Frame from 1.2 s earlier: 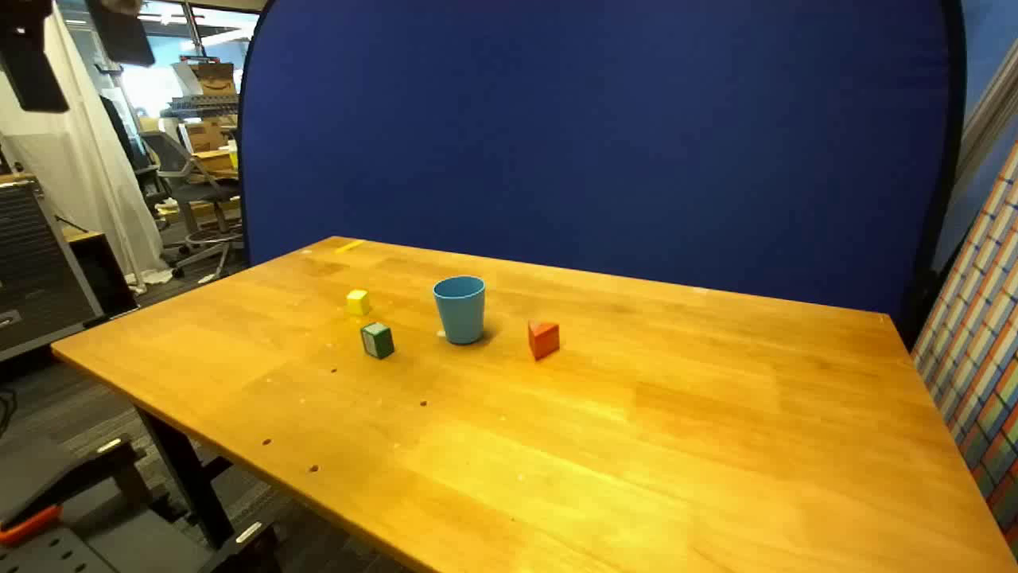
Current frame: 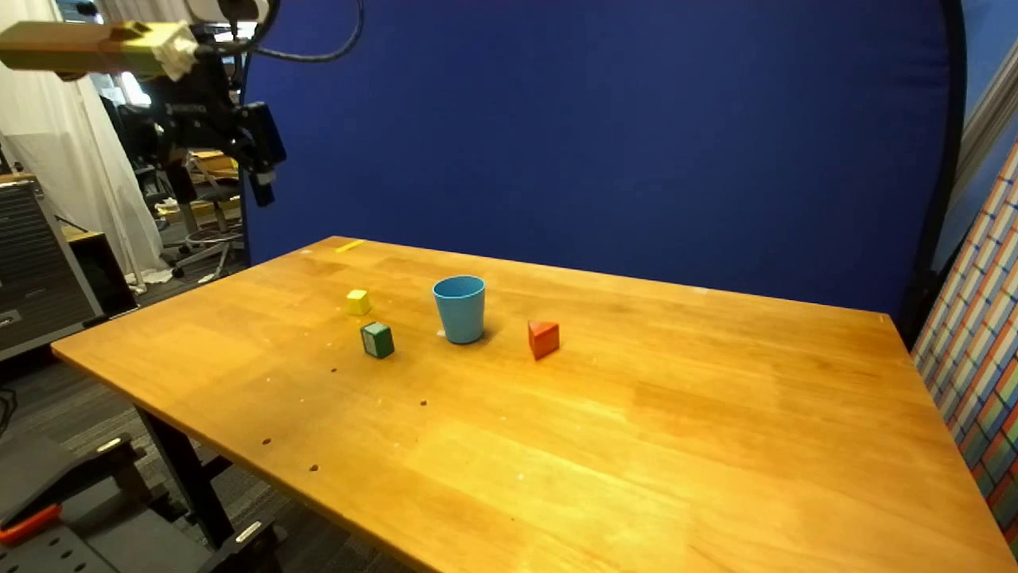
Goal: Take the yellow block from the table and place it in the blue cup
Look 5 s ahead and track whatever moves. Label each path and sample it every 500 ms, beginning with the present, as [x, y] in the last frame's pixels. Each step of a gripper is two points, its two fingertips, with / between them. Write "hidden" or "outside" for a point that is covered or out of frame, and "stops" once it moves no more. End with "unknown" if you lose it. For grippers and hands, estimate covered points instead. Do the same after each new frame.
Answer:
yellow block: [358, 302] [358, 302] [358, 302] [358, 302] [358, 302] [358, 302] [358, 303] [361, 301] [382, 278] [414, 245] [434, 245]
gripper: [266, 205]/[194, 203] [302, 265]/[237, 261] [365, 289]/[315, 290] [397, 305]/[357, 306] [399, 306]/[358, 303] [384, 314]/[345, 307] [366, 319]/[349, 315] [366, 319]/[353, 317] [389, 294]/[375, 292] [415, 254]/[402, 252] [441, 265]/[429, 262]

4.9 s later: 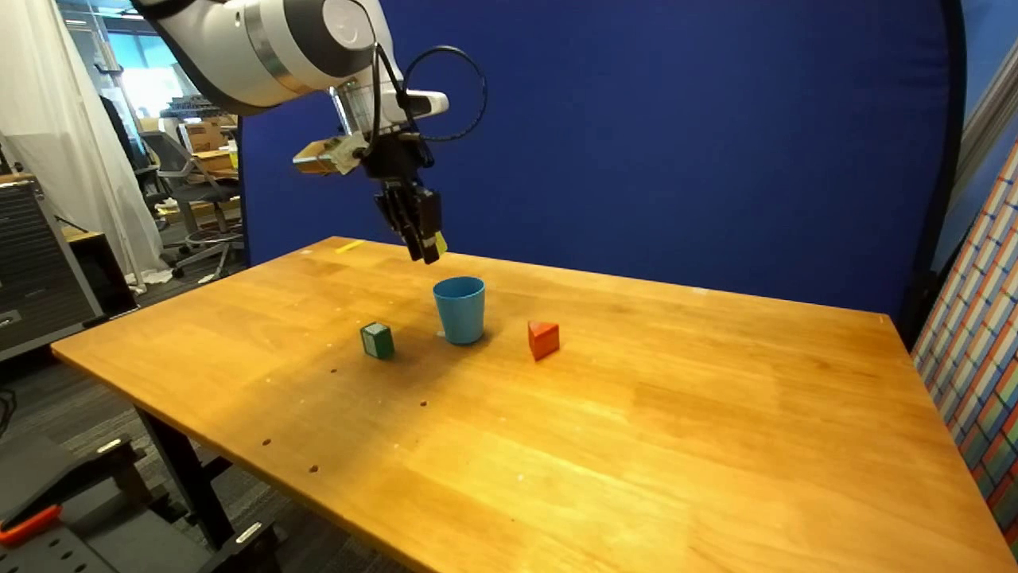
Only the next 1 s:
gripper: [433, 262]/[421, 260] [458, 274]/[440, 269] [454, 265]/[417, 255]

